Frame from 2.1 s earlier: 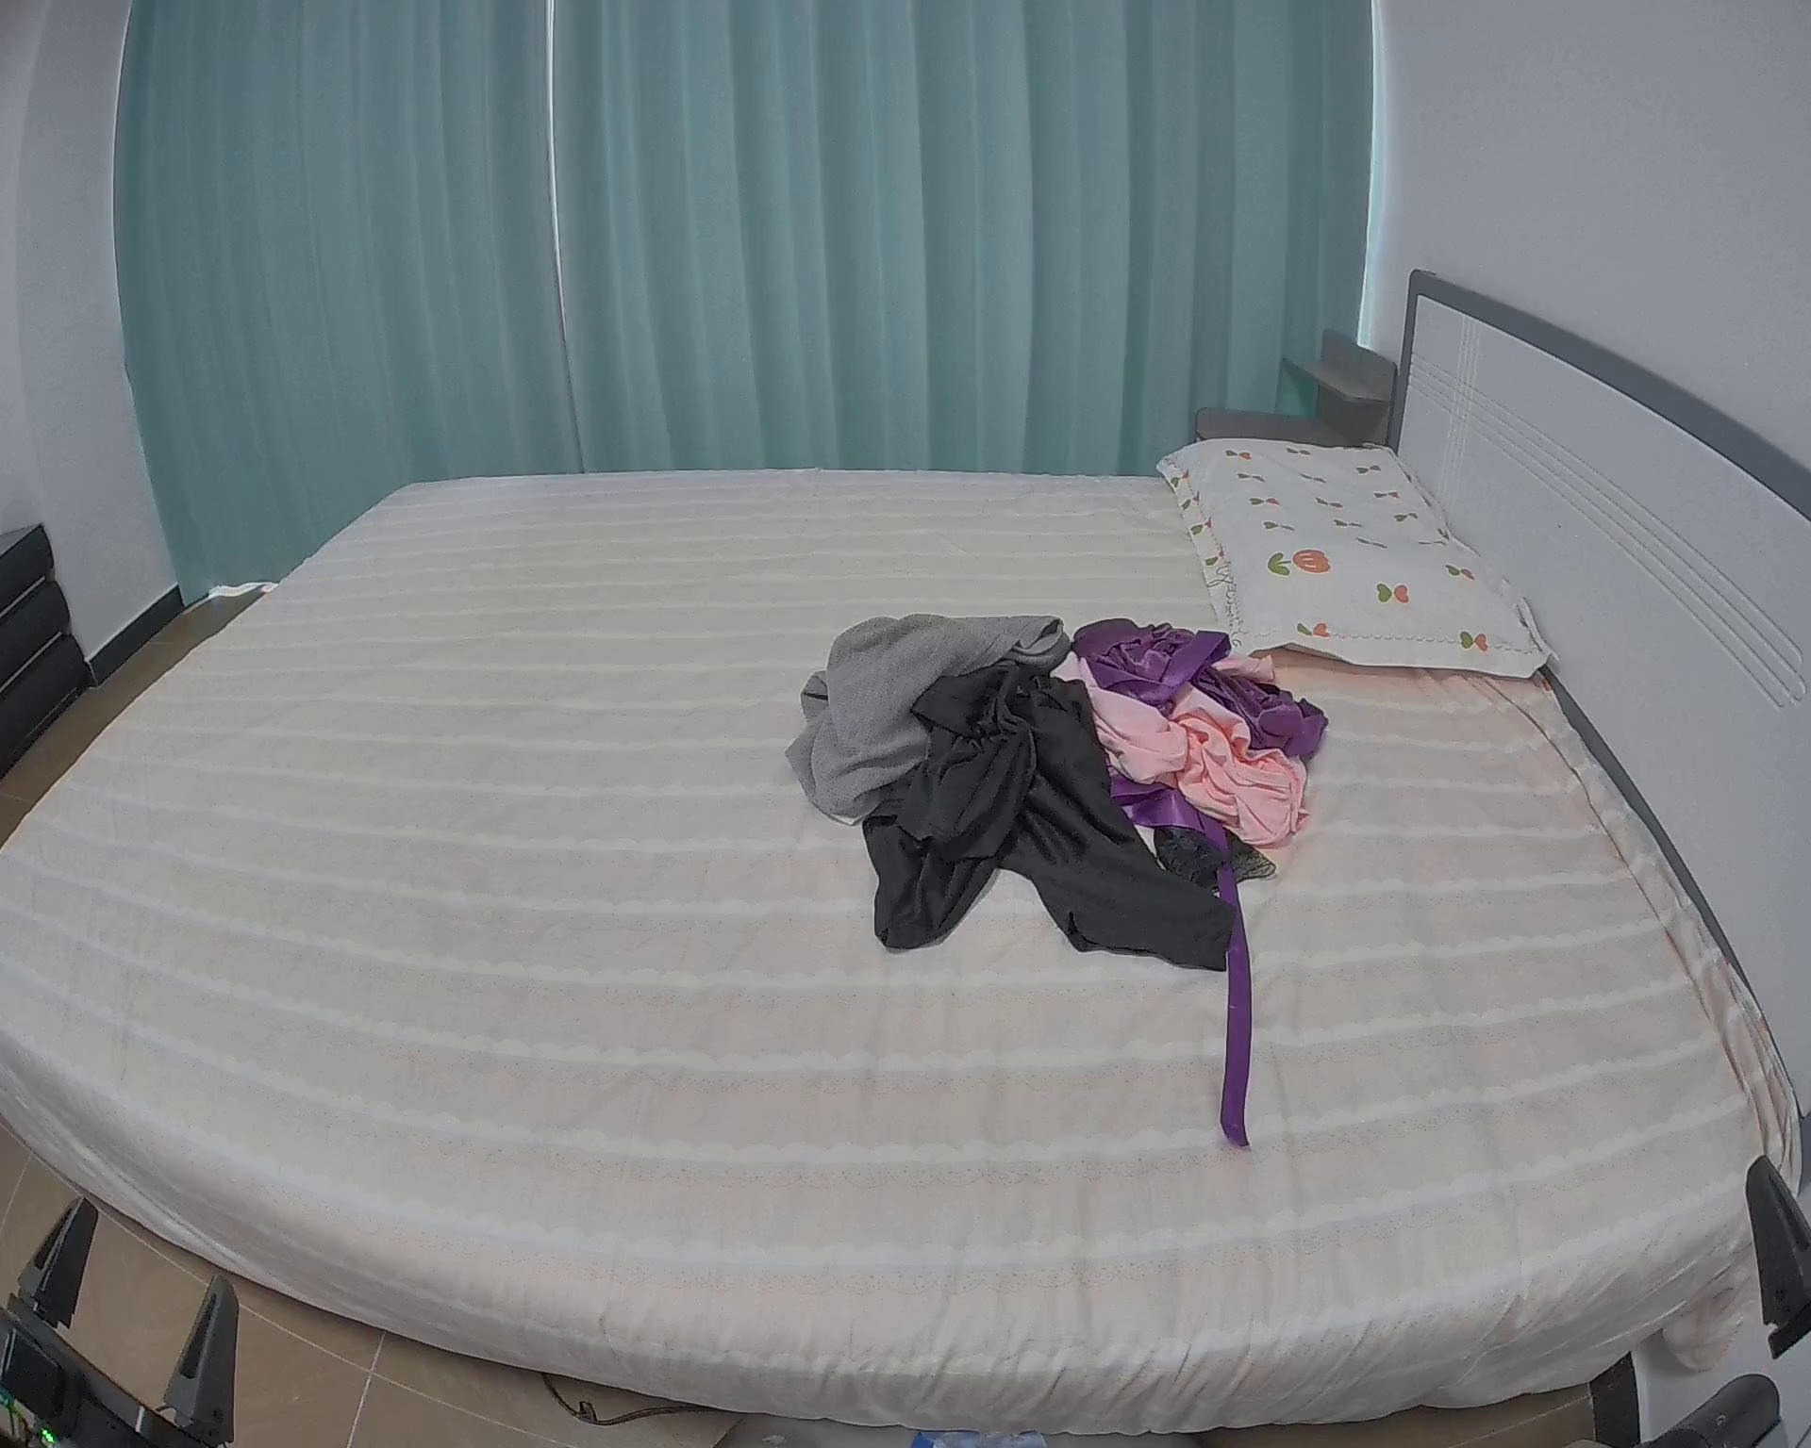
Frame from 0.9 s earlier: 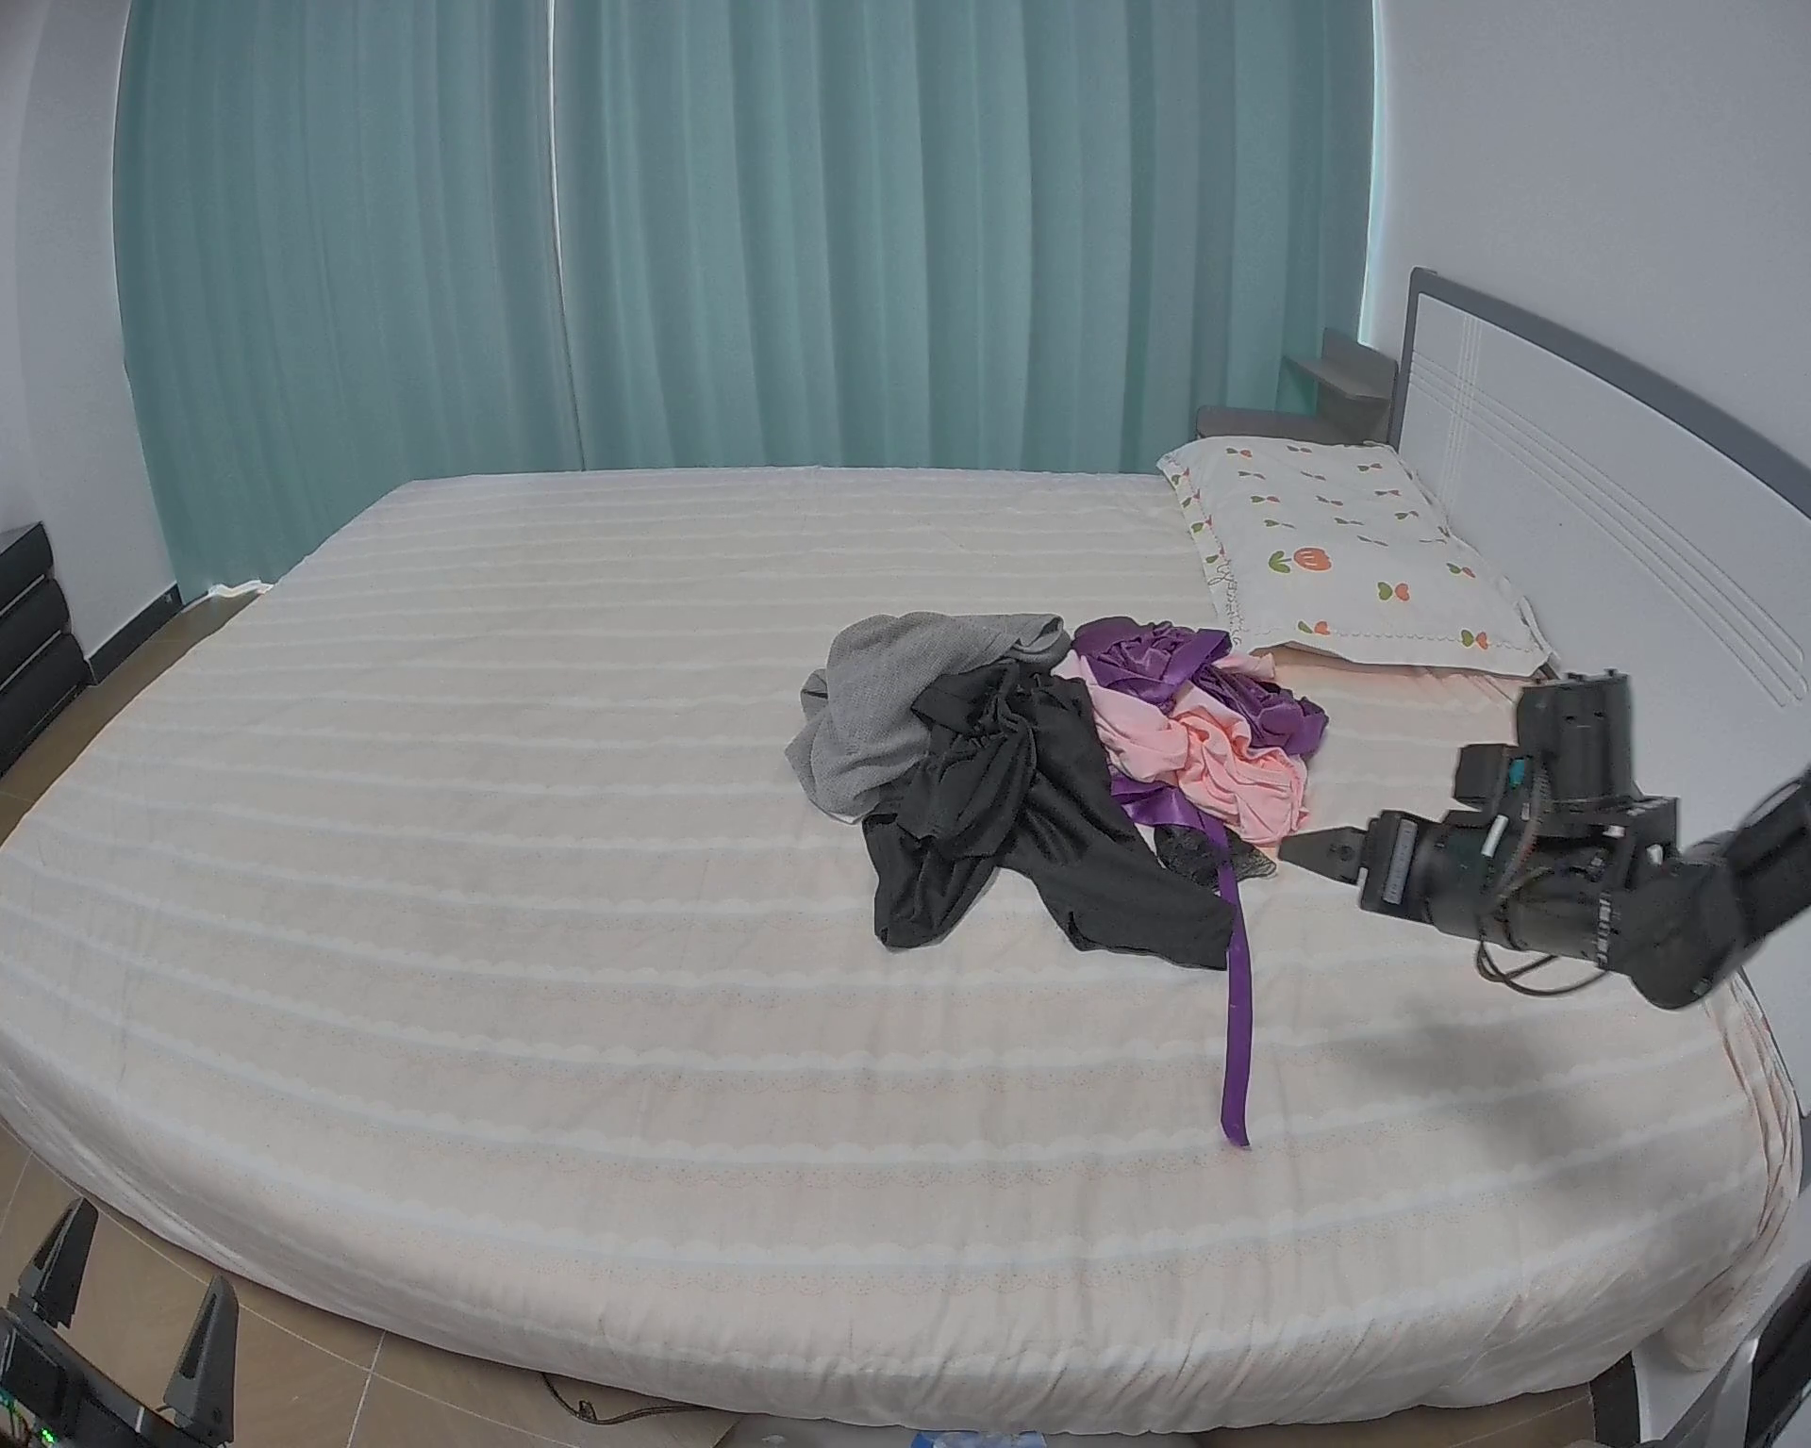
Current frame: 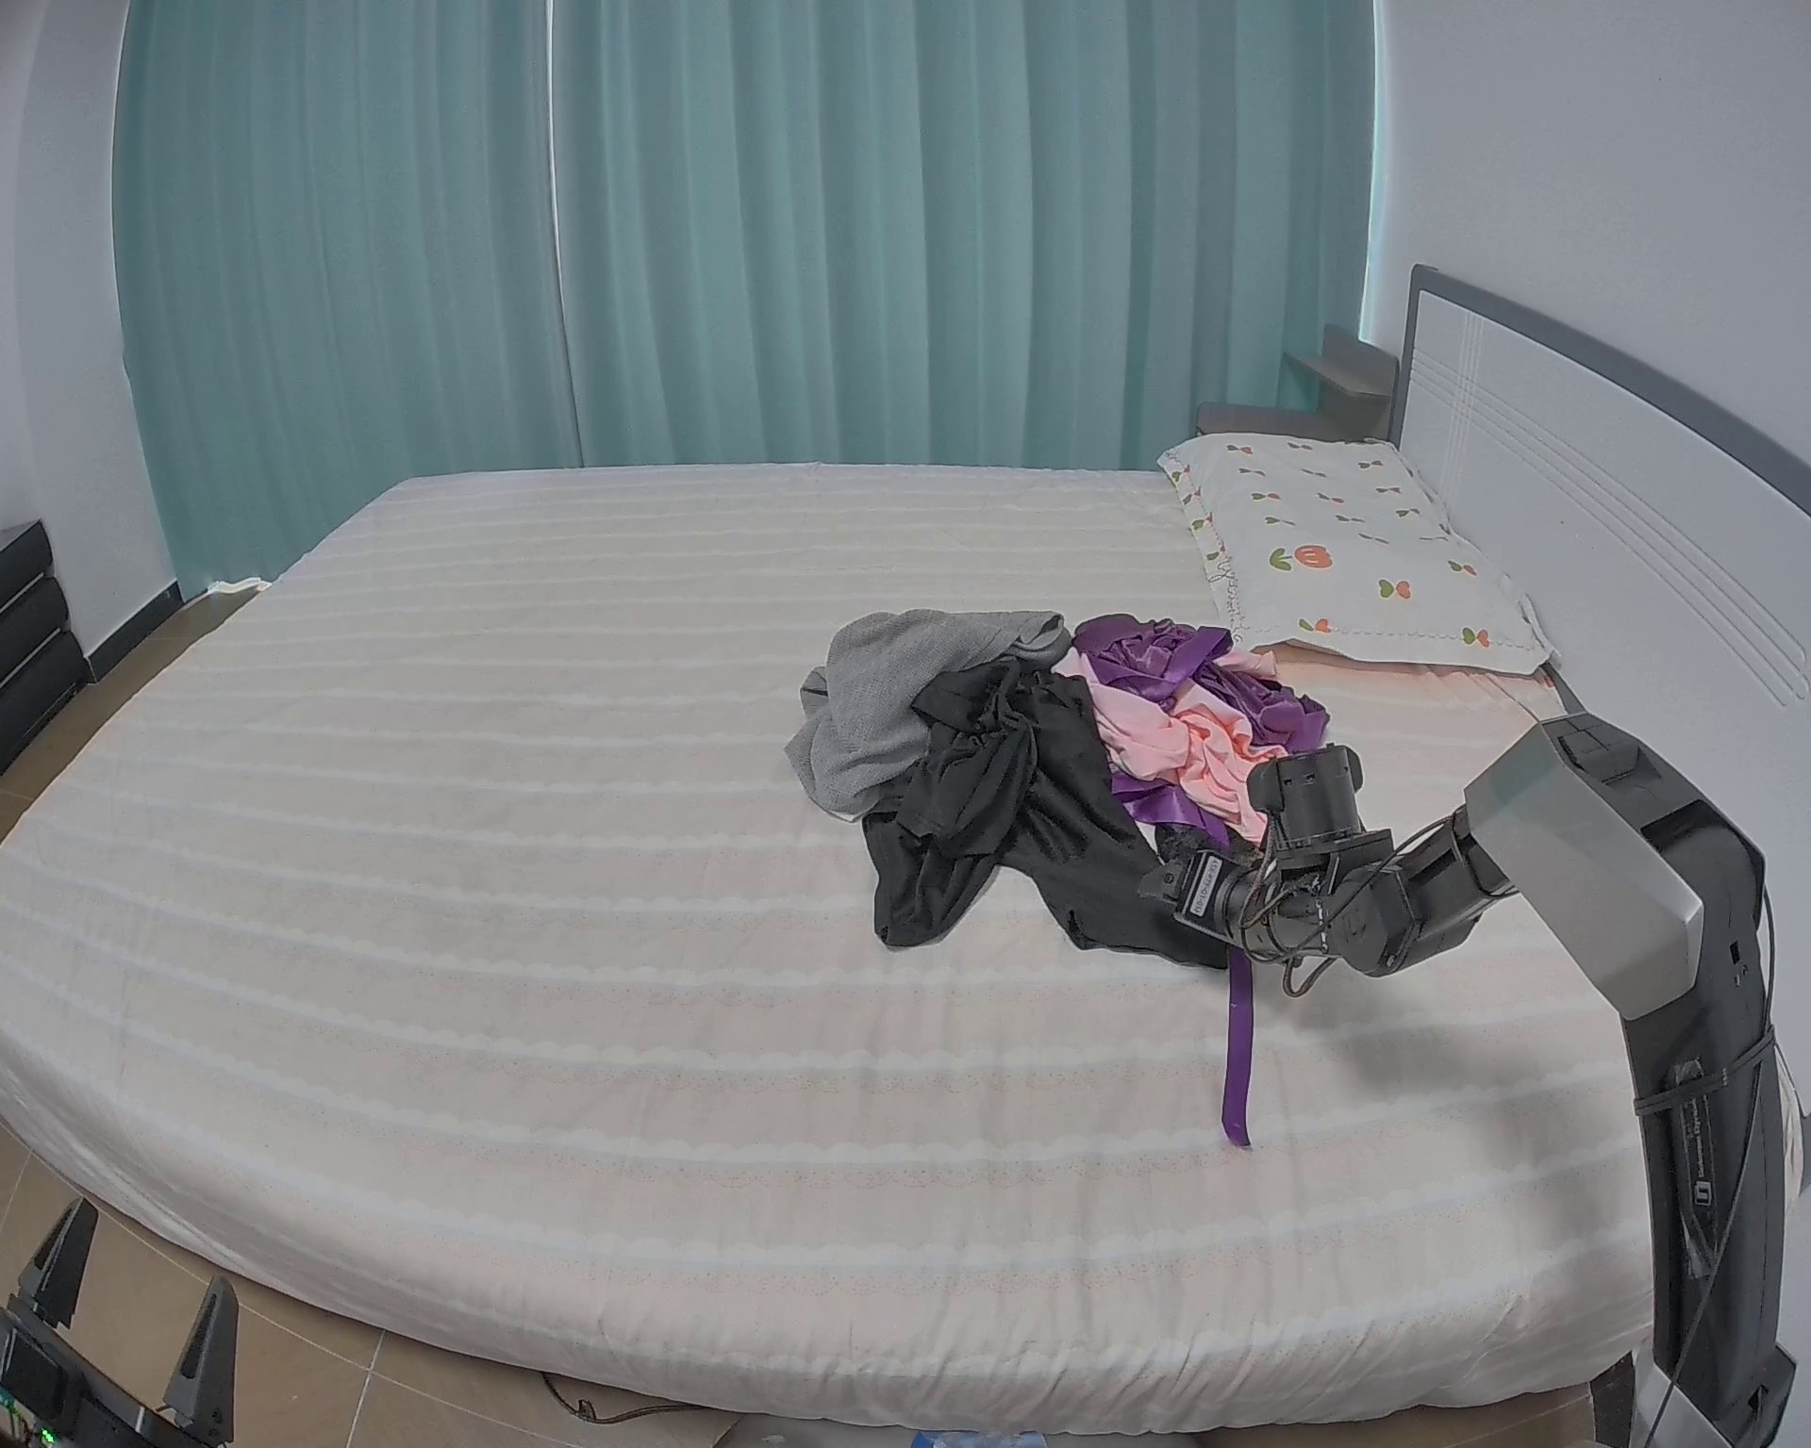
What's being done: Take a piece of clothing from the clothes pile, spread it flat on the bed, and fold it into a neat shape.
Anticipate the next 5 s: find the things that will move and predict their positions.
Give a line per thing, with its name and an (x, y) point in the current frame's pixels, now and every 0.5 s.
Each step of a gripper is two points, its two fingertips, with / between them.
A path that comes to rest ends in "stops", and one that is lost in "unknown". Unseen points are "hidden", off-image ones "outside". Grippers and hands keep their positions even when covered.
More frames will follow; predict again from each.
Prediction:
black T-shirt: (1019, 812) (1019, 812) (1019, 812) (1023, 819) (1031, 832) (1058, 859) (1117, 801) (1103, 898) (1102, 896) (1110, 863) (1126, 823)
robot's left gripper: (94, 1207)/(224, 1283) (94, 1207)/(224, 1282) (94, 1207)/(224, 1282) (94, 1207)/(224, 1283) (94, 1207)/(224, 1282) (94, 1207)/(224, 1282) (94, 1207)/(225, 1283) (81, 1186)/(209, 1273) (145, 1100)/(276, 1194) (374, 1078)/(507, 1156) (658, 1019)/(799, 1074)
robot's right gripper: (1151, 893)/(1246, 936) (1129, 890)/(1223, 932) (1134, 923)/(1161, 932) (1141, 906)/(1147, 910) (1161, 926)/(1165, 931) (1186, 719)/(1189, 725) (1245, 485)/(1247, 493) (1222, 655)/(1224, 662) (1215, 629)/(1217, 636) (1213, 590)/(1215, 597) (1243, 518)/(1245, 525)

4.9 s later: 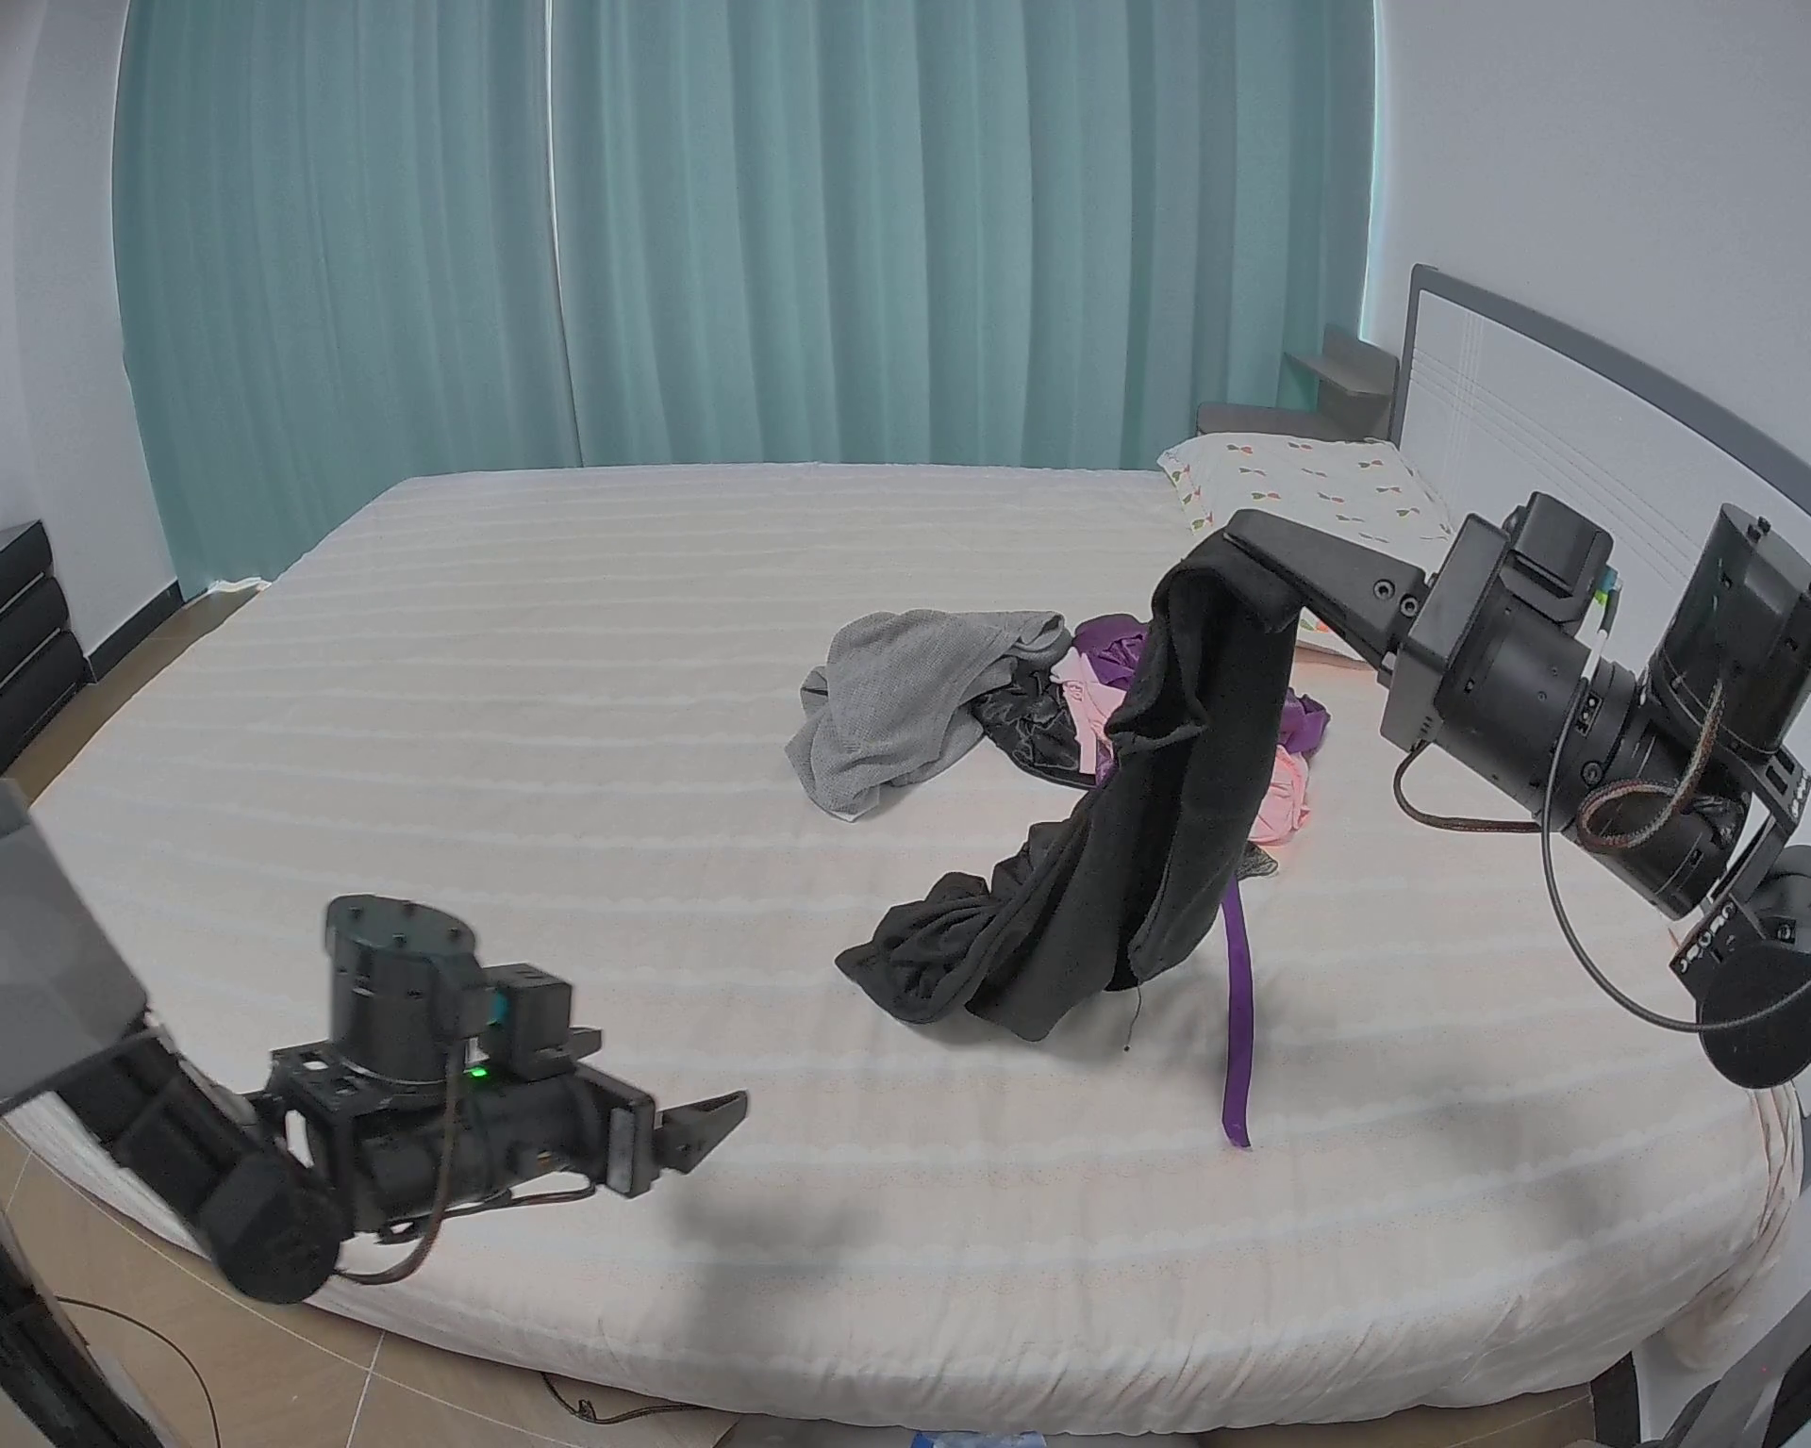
black T-shirt: (1123, 829) (1137, 802) (1144, 799) (1147, 834) (1117, 831) (1037, 808) (1006, 947) (999, 971) (996, 964) (1003, 953) (1029, 954)
robot's left gripper: (592, 1043)/(732, 1103) (812, 995)/(944, 1039) (859, 990)/(982, 1028) (883, 1025)/(892, 1027) (786, 865)/(795, 864) (673, 699)/(681, 694) (737, 851)/(744, 846) (751, 955)/(759, 951) (741, 946)/(748, 941) (733, 917)/(740, 911) (727, 898)/(734, 892)
robot's right gripper: (1237, 533)/(1239, 541) (1253, 460)/(1254, 468) (1260, 426)/(1261, 434) (1279, 437)/(1280, 445) (1288, 447)/(1290, 454) (1292, 487)/(1295, 494) (1184, 763)/(1187, 769) (1179, 811)/(1183, 816) (1173, 821)/(1176, 826) (1167, 824)/(1170, 830) (1175, 812)/(1179, 818)

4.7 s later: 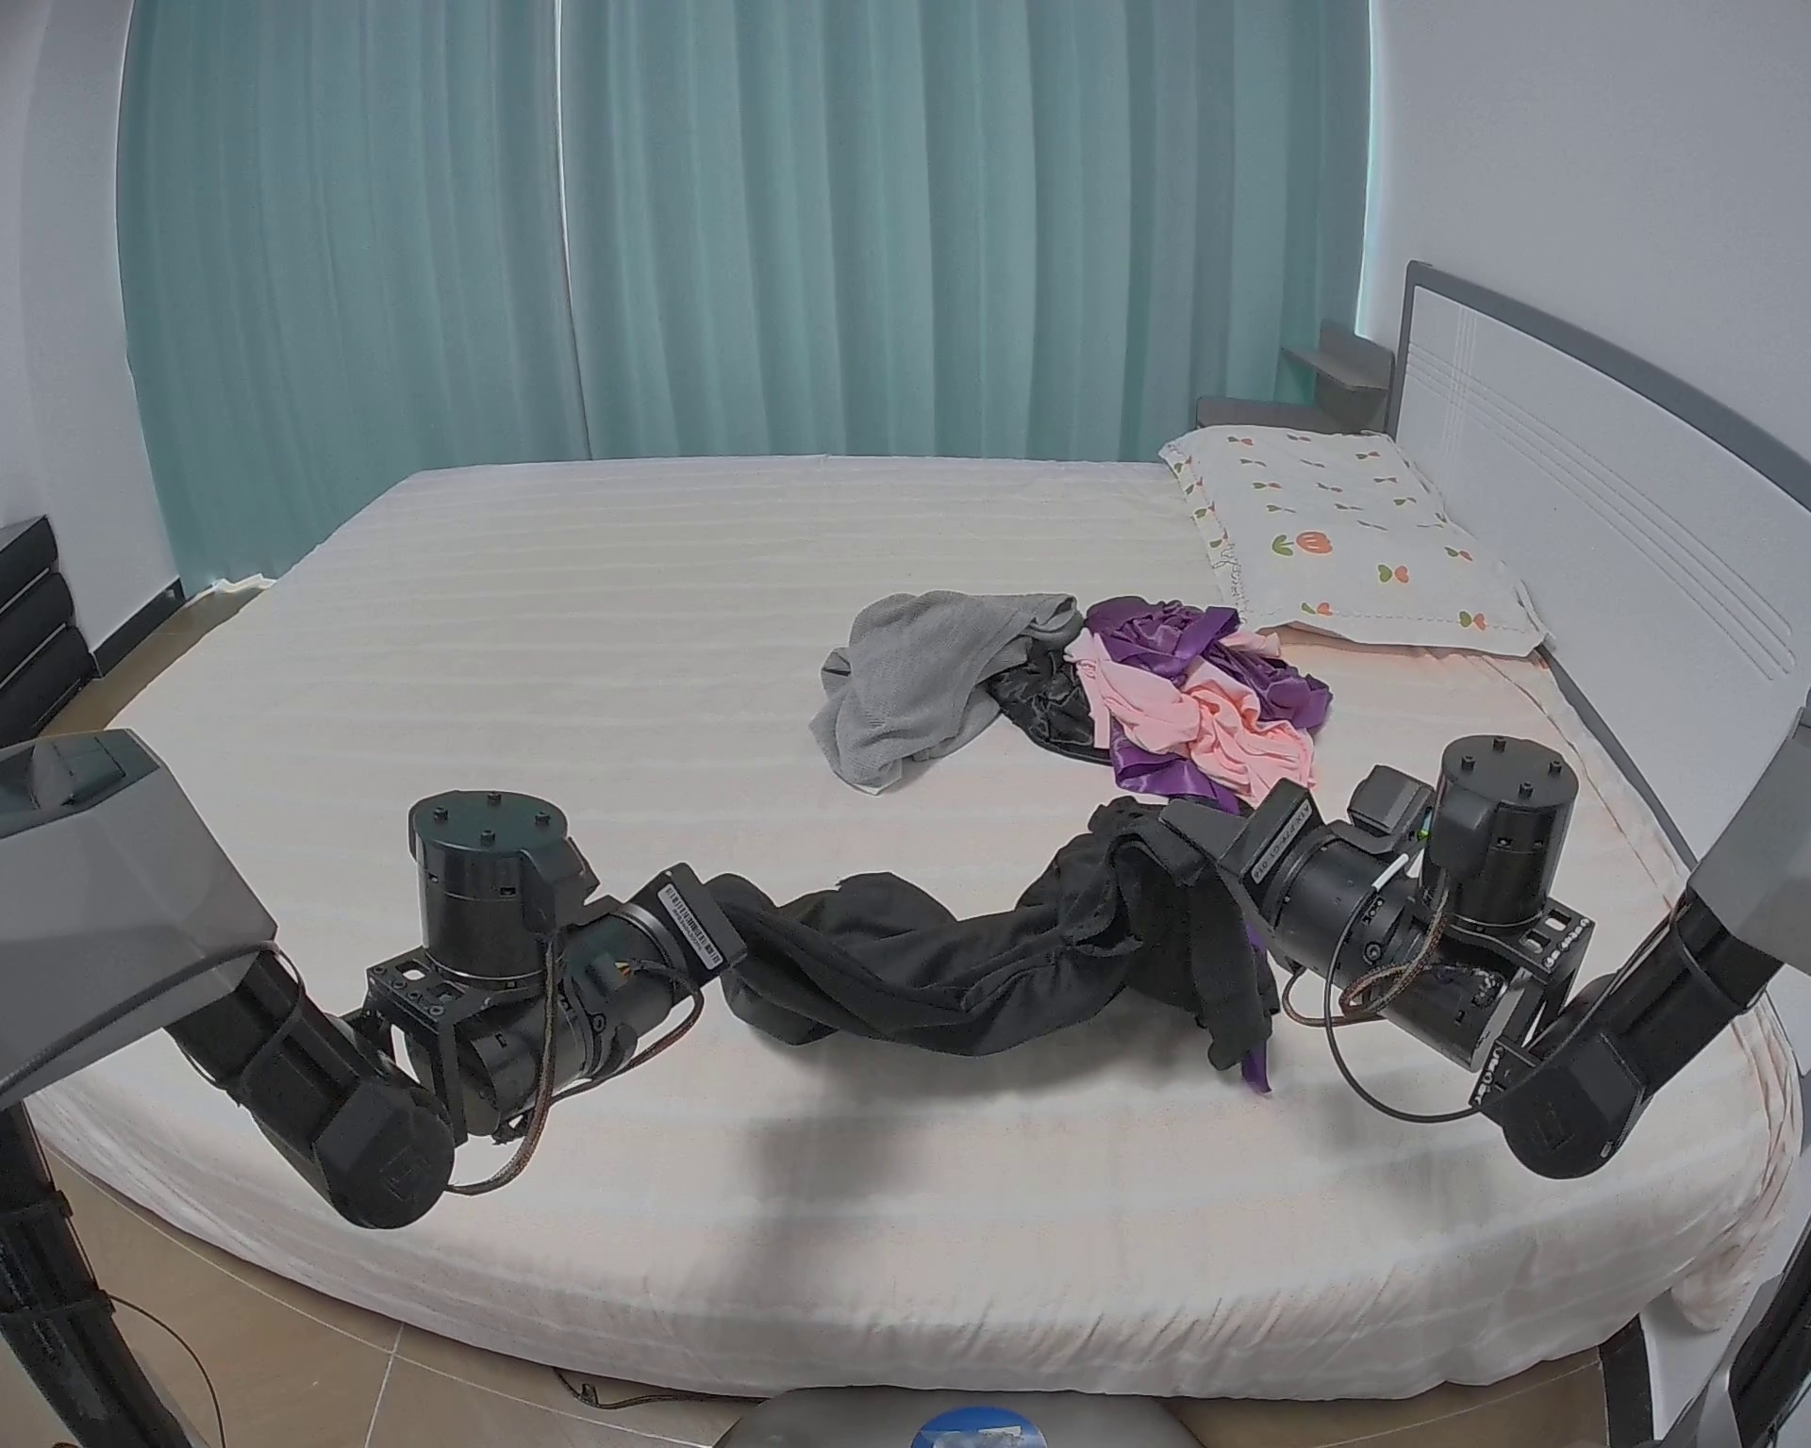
black T-shirt: (1007, 953) (1044, 954) (1080, 955) (1111, 958) (1117, 966) (1124, 975) (1123, 986) (1103, 972) (1080, 873) (1063, 766) (1044, 834)
robot's left gripper: (731, 911)/(738, 906) (723, 888)/(731, 882) (715, 873)/(722, 867) (713, 870)/(720, 864) (713, 869)/(720, 863) (706, 871)/(712, 865) (670, 889)/(677, 883) (633, 894)/(639, 888) (563, 835)/(571, 829) (563, 539)/(571, 530) (676, 593)/(684, 587)
robot's right gripper: (1171, 820)/(1175, 826) (1180, 796)/(1183, 802) (1189, 776)/(1193, 782) (1189, 778)/(1193, 784) (1188, 782)/(1192, 788) (1179, 794)/(1183, 800) (1214, 806)/(1218, 811) (1297, 790)/(1300, 796) (1528, 601)/(1529, 608) (1594, 277)/(1595, 287) (1356, 388)/(1359, 395)

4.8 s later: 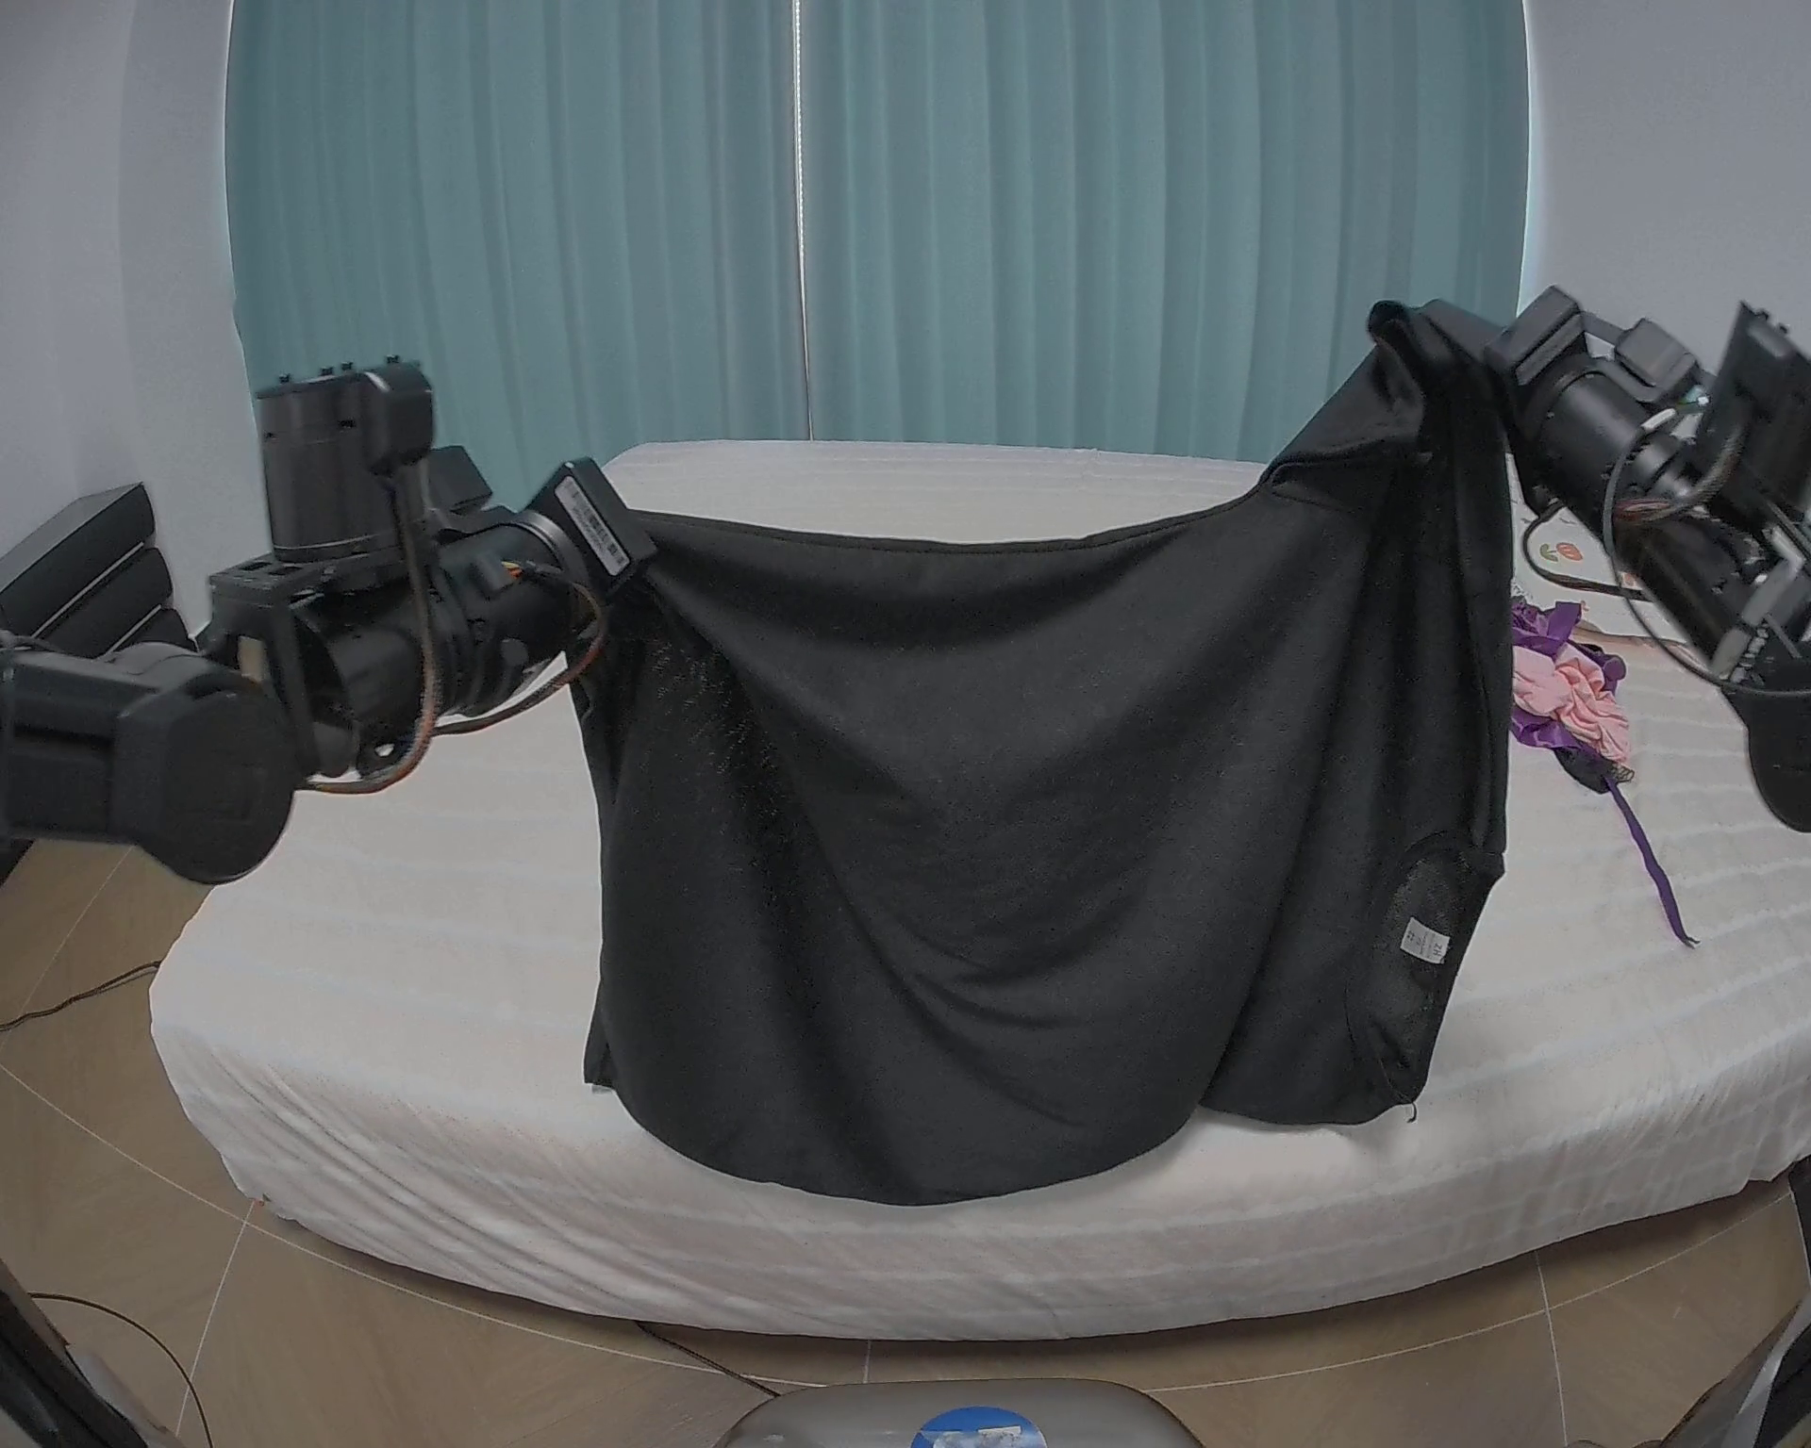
black T-shirt: (1053, 792) (1030, 898) (1008, 1004) (990, 1095) stops
robot's left gripper: (643, 549)/(651, 542) (708, 675)/(716, 670) (745, 806)/(751, 801) (699, 920)/(794, 856) (622, 912)/(704, 834) (628, 991)/(704, 905) (595, 980)/(652, 872) (592, 992)/(647, 885) (592, 1002)/(648, 895) stops
robot's right gripper: (1428, 327)/(1431, 335) (1282, 511)/(1287, 516) (1231, 692)/(1236, 696) (1171, 798)/(1254, 858) (1267, 742)/(1333, 816) (1219, 799)/(1291, 871) (1142, 851)/(1226, 919) (1122, 866)/(1205, 931) (1118, 714)/(1191, 781) (1181, 711)/(1254, 769) (1200, 817)/(1287, 848)

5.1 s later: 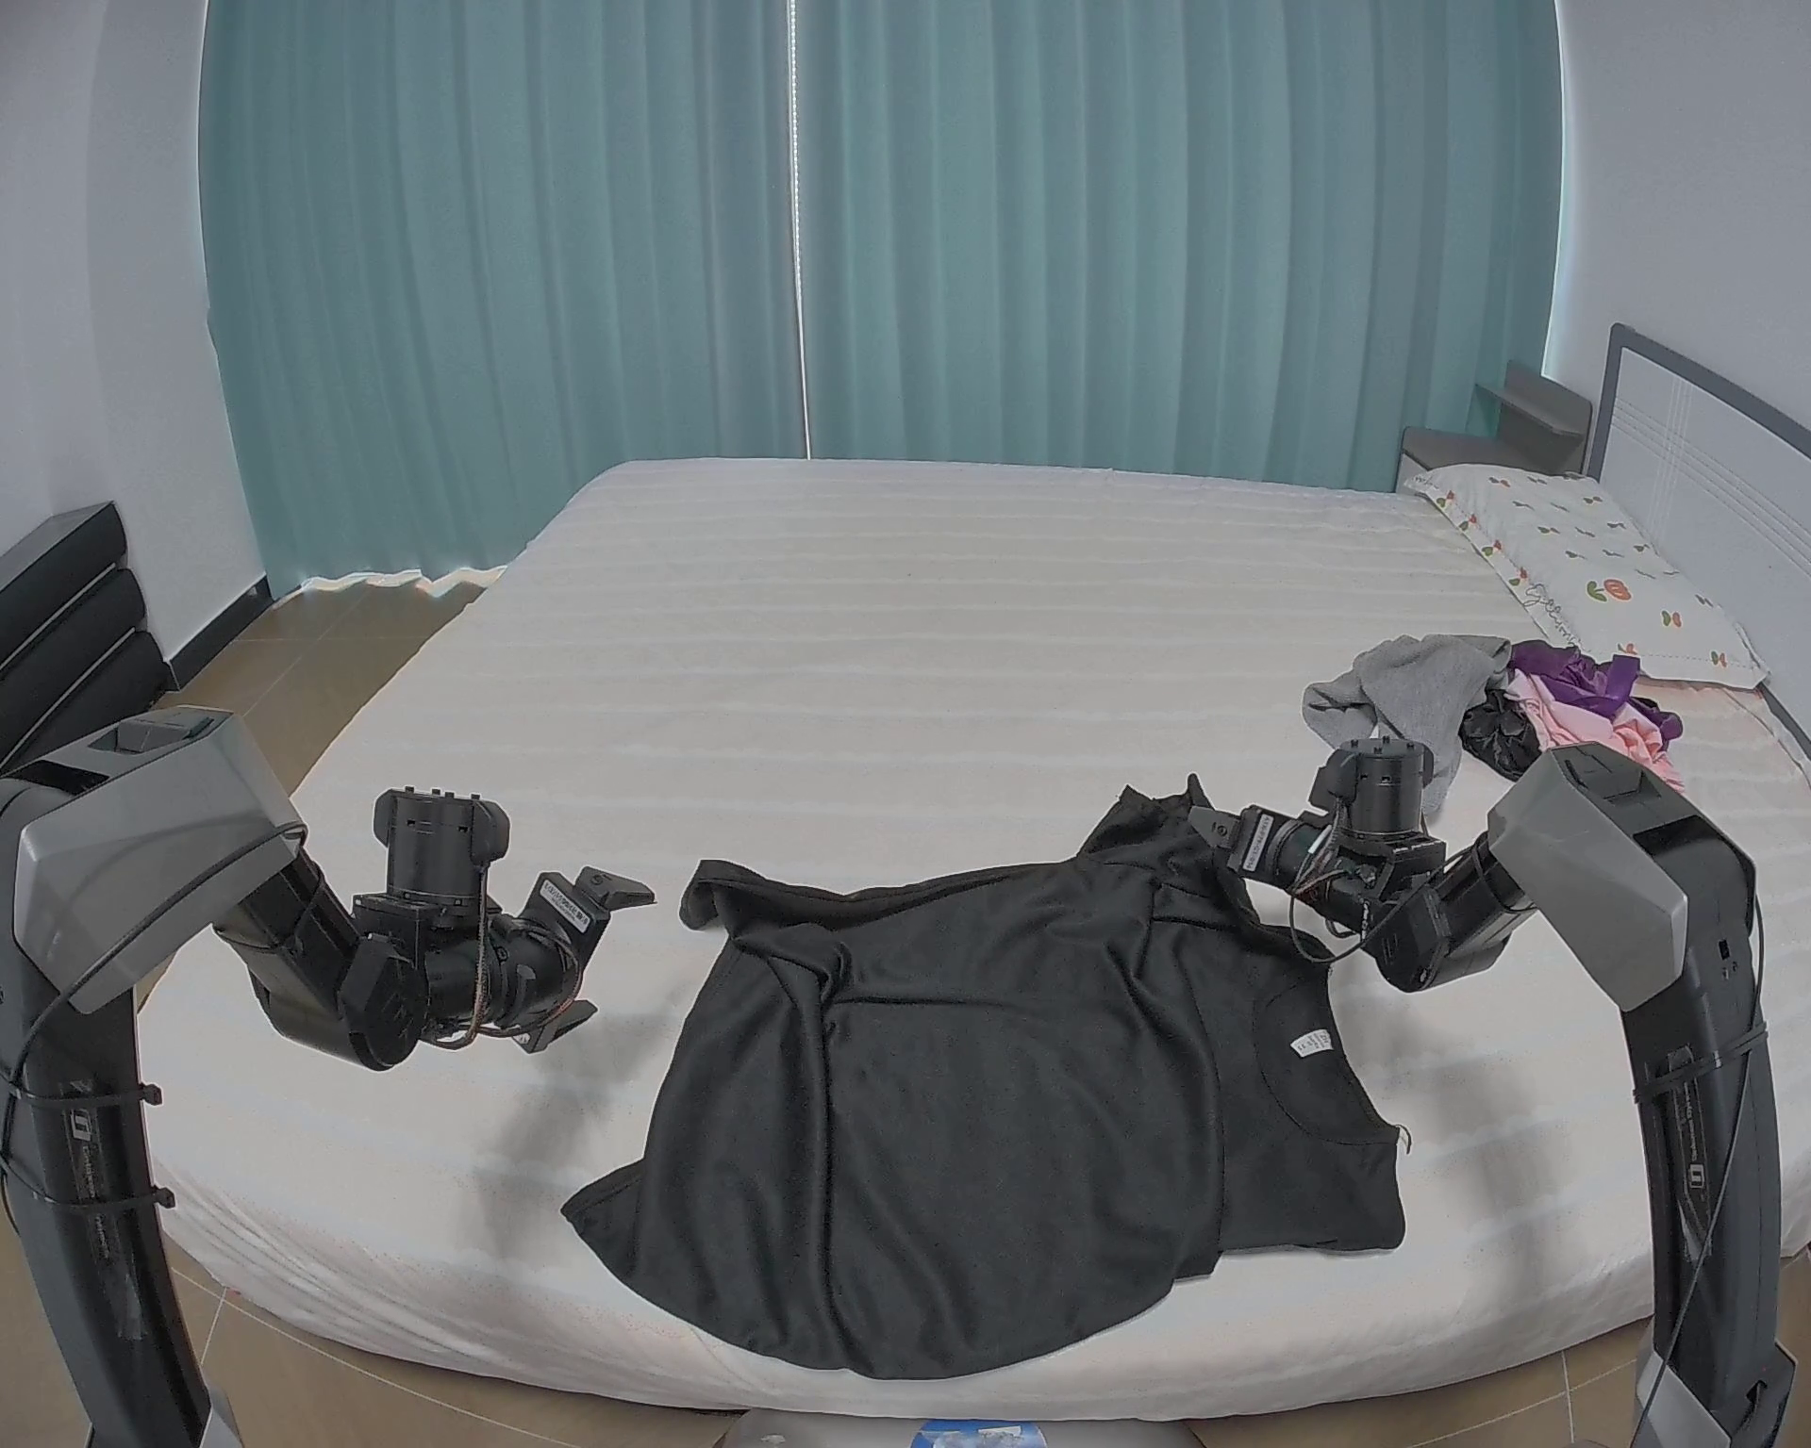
black T-shirt: (993, 1083) (993, 1083) (994, 1083) (996, 1083) (998, 1083) (996, 1071) (992, 1055) stops
robot's left gripper: (592, 1006)/(648, 901) (593, 1005)/(648, 898) (593, 1002)/(649, 896) (598, 985)/(652, 880) (653, 944)/(715, 850) (709, 929)/(791, 861) (731, 833)/(737, 827) (673, 782)/(698, 759) (616, 870)/(690, 801) (583, 977)/(653, 894) (577, 1005)/(647, 916)
robot's right gripper: (1198, 822)/(1286, 850) (1202, 857)/(1257, 868) (1287, 833)/(1292, 834) (1314, 817)/(1325, 822) (1280, 821)/(1357, 869) (1279, 818)/(1354, 872) (1269, 832)/(1345, 885) (1256, 844)/(1332, 895) (1256, 845)/(1331, 896) (1242, 837)/(1316, 887) (1274, 858)/(1278, 861)

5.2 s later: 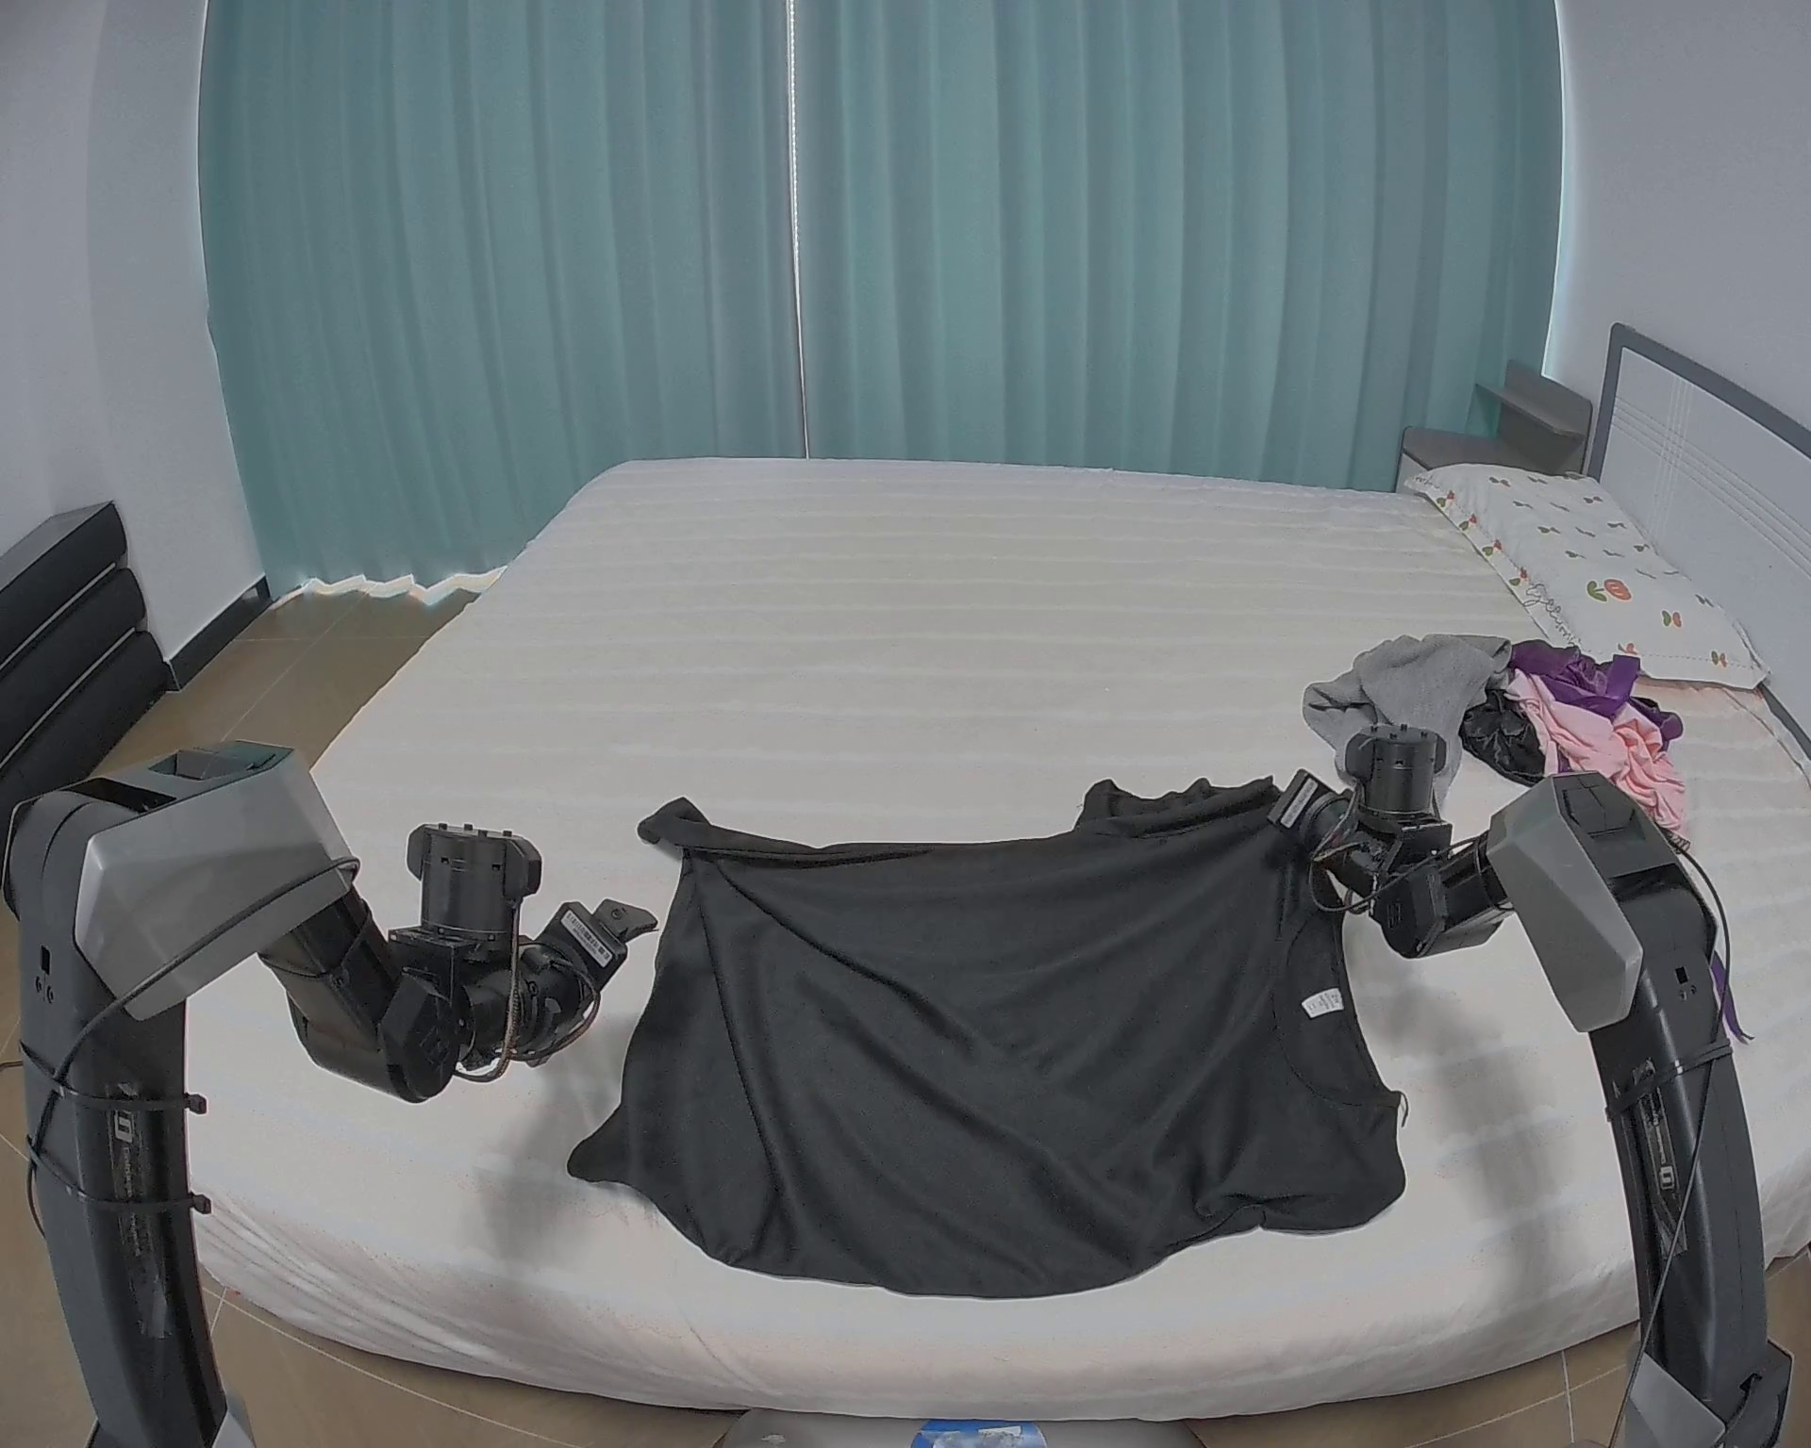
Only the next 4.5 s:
black T-shirt: (993, 1038) (996, 1038) (996, 1038) (996, 1038) (993, 999) (987, 968) (969, 969) (944, 976) (932, 979) (929, 977)
robot's left gripper: (580, 1015)/(651, 926) (592, 1032)/(666, 946) (576, 1052)/(652, 963) (555, 1109)/(632, 1019) (560, 1169)/(639, 1082) (567, 1162)/(643, 1072) (571, 1126)/(645, 1036) (557, 1116)/(632, 1028) (560, 1097)/(601, 1060) (538, 1092)/(543, 1087)
robot's right gripper: (1297, 809)/(1301, 812) (1293, 799)/(1324, 823) (1297, 855)/(1370, 911) (1340, 961)/(1410, 1026) (1359, 1016)/(1413, 1097) (1348, 1039)/(1402, 1117) (1330, 1052)/(1387, 1128) (1325, 1057)/(1383, 1132) (1307, 1065)/(1368, 1137) (1276, 1052)/(1337, 1120)

